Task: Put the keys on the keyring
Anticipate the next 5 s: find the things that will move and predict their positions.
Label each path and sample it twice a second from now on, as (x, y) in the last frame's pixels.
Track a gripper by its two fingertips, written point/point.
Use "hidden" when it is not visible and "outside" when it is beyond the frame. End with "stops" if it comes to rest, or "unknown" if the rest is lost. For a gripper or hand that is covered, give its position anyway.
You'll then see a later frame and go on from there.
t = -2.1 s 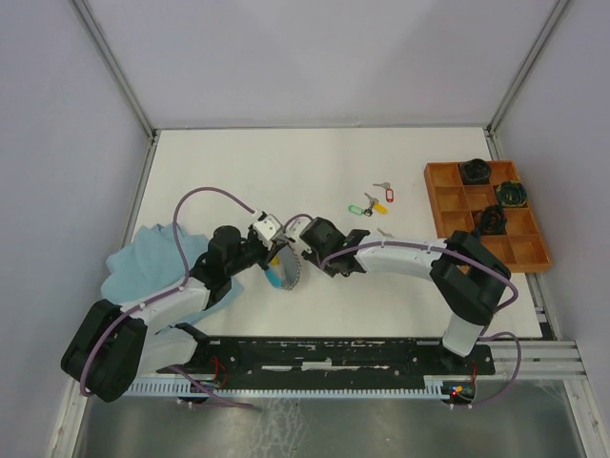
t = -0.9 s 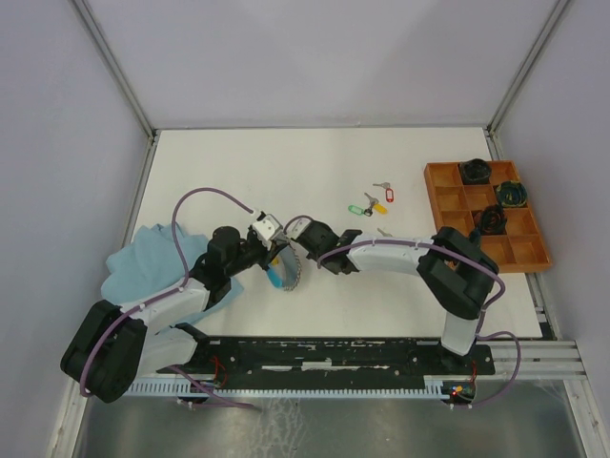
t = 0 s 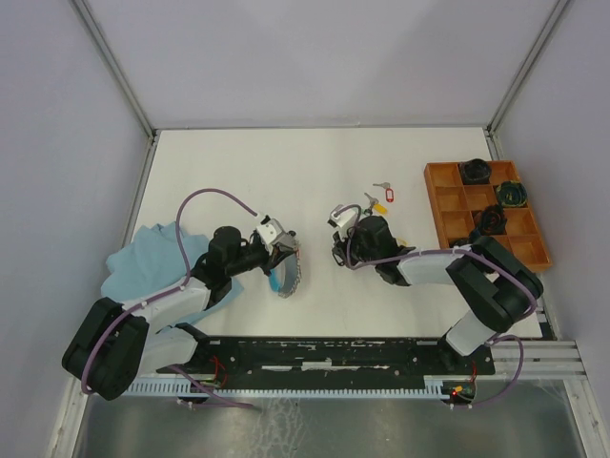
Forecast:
robot's right gripper: (333, 249)/(333, 249) (342, 244)/(342, 244) (342, 235)/(349, 232) (341, 242)/(348, 239) (343, 239)/(349, 237) (342, 238)/(346, 236) (343, 240)/(346, 239) (347, 242)/(348, 242) (350, 243)/(351, 243) stops

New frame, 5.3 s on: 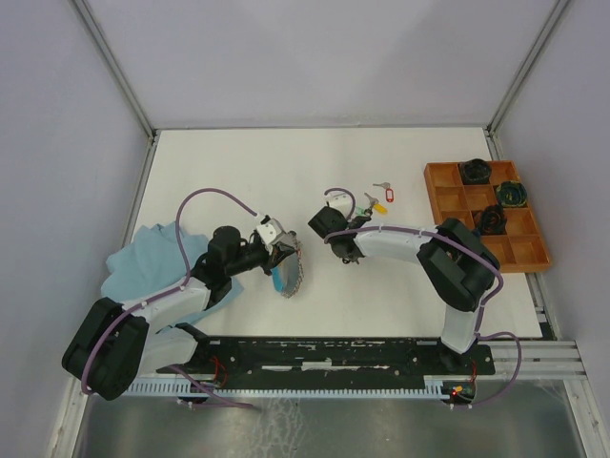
large keyring with blue handle: (289, 269) (293, 271) (298, 273) (298, 277) (298, 282) (307, 284) stops
key with black tag: (349, 257) (344, 254) (339, 251) (332, 256) (326, 268) hidden hidden hidden hidden hidden hidden
robot's left gripper: (295, 249)/(295, 249) (296, 251)/(296, 251) (300, 256)/(300, 256) (302, 263)/(302, 263) stops
robot's right gripper: (354, 246)/(354, 246) (349, 245)/(349, 245) (337, 235)/(337, 235) (329, 253)/(329, 253) (324, 268)/(324, 268) (320, 270)/(320, 270) (316, 263)/(316, 263) stops

